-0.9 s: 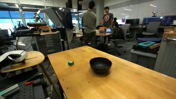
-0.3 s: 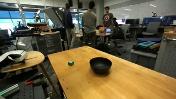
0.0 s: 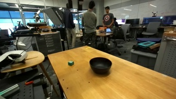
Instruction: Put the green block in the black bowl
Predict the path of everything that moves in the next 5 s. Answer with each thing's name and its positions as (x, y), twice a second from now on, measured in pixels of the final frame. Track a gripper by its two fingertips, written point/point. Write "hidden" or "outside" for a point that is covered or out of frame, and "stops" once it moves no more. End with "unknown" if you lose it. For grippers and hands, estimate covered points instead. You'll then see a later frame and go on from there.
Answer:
gripper: (80, 10)/(71, 9) (84, 21)/(75, 19) (85, 34)/(76, 32) (85, 44)/(76, 42) (83, 50)/(75, 48) (79, 55)/(71, 52) (75, 60)/(68, 57) (71, 66)/(64, 63) (72, 64)/(64, 62) (71, 64)/(66, 63) (73, 61)/(70, 60)

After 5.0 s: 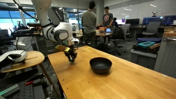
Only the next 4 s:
green block: (71, 60) (78, 56) (87, 52) (91, 55) (95, 58) (100, 62) (104, 67) stops
gripper: (73, 61)/(70, 60) (80, 58)/(76, 57) (88, 54)/(85, 53) (97, 54)/(93, 52) (98, 60)/(95, 57) (100, 64)/(97, 61) (104, 65)/(98, 59) (103, 59)/(97, 53) (102, 50)/(95, 46)

